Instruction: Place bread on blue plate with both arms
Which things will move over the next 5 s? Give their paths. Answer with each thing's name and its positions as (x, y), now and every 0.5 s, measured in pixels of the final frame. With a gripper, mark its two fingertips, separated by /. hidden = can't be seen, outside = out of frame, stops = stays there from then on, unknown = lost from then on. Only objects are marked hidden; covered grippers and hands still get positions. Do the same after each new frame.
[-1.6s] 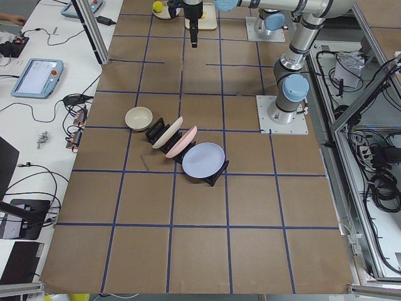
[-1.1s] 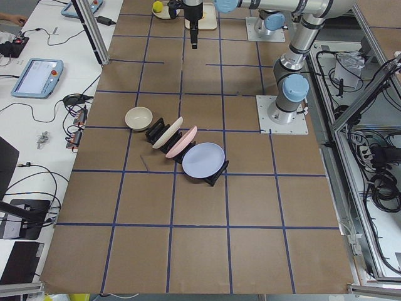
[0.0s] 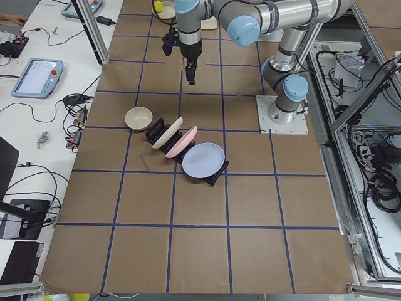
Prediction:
blue plate: (204, 160) (204, 160) (204, 160) (204, 160) (204, 160) (204, 160) (204, 160) (205, 158) (207, 155) (214, 141) (213, 118)
robot's left gripper: (193, 84)/(195, 69) (202, 114)/(205, 96) (213, 147)/(217, 127) (218, 183)/(222, 162) (207, 192)/(211, 172) (197, 187)/(201, 167) (199, 181)/(201, 173) (199, 176)/(199, 175) (200, 172)/(200, 171) (209, 157)/(209, 156) (208, 137)/(208, 136)
robot's right gripper: outside outside outside outside (192, 6)/outside (195, 14)/(193, 6) (197, 14)/(195, 7) (197, 16)/(195, 8) (196, 17)/(194, 10) (194, 15)/(193, 12) (191, 11)/(191, 10)

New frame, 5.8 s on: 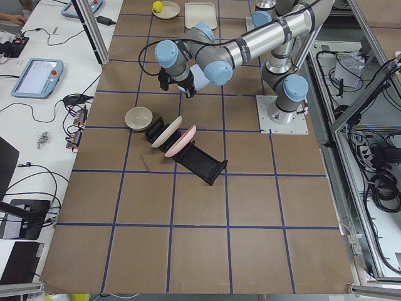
blue plate: (195, 78) (191, 64) (187, 52) (185, 56) (184, 60) stops
yellow bread: hidden hidden hidden hidden (186, 8) (184, 21) (182, 35) (181, 46) (180, 51) (179, 56) (179, 57)
robot's left gripper: (195, 93)/(195, 92) (189, 71)/(189, 70) (184, 64)/(184, 63) (181, 66)/(181, 65) (177, 67)/(177, 59) (178, 66)/(178, 52) (182, 64)/(185, 52) (181, 57)/(184, 45) (181, 53)/(183, 40) stops
robot's right gripper: outside outside outside (183, 1)/(184, 0) (185, 5)/(185, 5) (186, 11)/(186, 11) (185, 30)/(185, 29) (179, 48)/(179, 47) (177, 55)/(177, 54) (176, 56)/(178, 51) (172, 50)/(175, 41)

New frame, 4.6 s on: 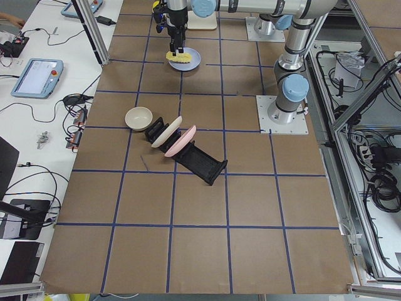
robot's right gripper: (175, 56)/(178, 50) (170, 46)/(174, 37) (165, 21)/(166, 12) (170, 7)/outside outside outside stops

